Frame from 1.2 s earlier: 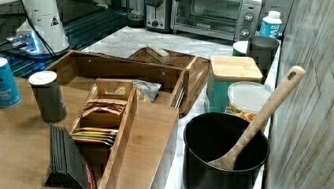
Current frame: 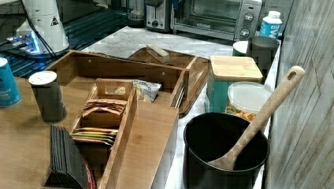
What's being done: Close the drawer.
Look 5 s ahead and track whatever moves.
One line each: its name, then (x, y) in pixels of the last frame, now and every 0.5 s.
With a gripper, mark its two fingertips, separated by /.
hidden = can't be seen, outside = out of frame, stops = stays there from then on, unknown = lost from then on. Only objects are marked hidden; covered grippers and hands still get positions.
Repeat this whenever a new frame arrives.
wooden drawer: (118, 85) (118, 85) (118, 85) (116, 87) (112, 92) (107, 99) (99, 111) hidden hidden hidden hidden
black robot gripper: outside outside (148, 64)/(150, 62) (144, 66)/(147, 64) (139, 71)/(141, 68) (132, 77)/(134, 74) (123, 88)/(126, 84) (118, 91)/(121, 88) (114, 94)/(117, 91) (110, 97)/(114, 93) (110, 97)/(114, 93)

